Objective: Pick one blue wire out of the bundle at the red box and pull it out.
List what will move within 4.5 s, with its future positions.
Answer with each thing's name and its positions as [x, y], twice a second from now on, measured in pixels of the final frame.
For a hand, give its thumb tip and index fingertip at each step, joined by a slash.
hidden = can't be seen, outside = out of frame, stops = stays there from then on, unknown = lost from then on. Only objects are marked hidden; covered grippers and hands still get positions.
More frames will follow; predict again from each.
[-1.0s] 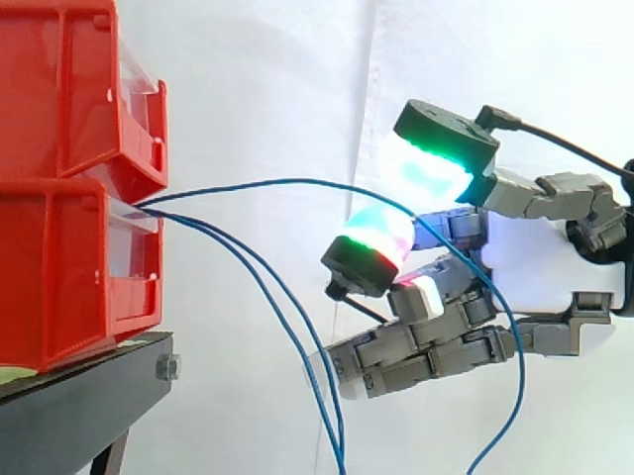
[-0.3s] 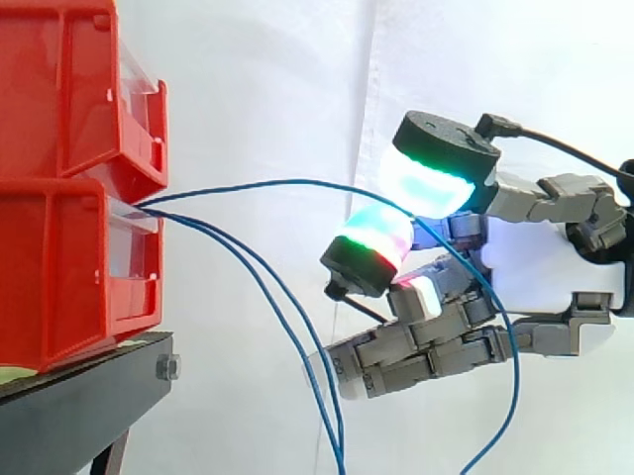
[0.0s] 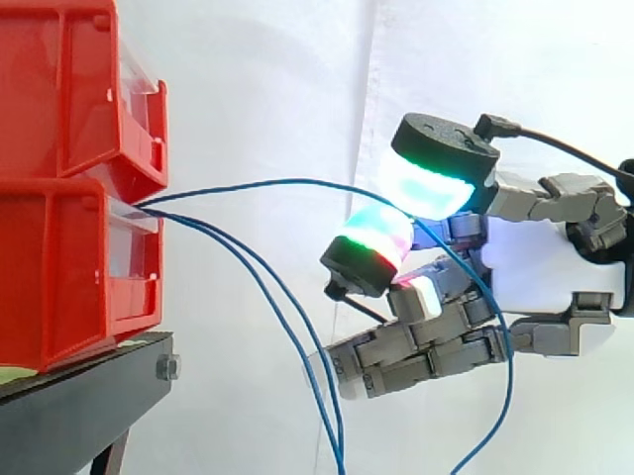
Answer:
blue wire: [409, 214] [413, 211] [416, 208] [436, 183] [438, 182] [437, 186] [435, 190] stops
robot hand with glowing fingertips: [407, 192]/[389, 216] [408, 190]/[392, 209] [409, 187]/[394, 202] [422, 154]/[405, 167] [423, 151]/[406, 167] [419, 156]/[405, 171] [416, 160]/[403, 174] stops

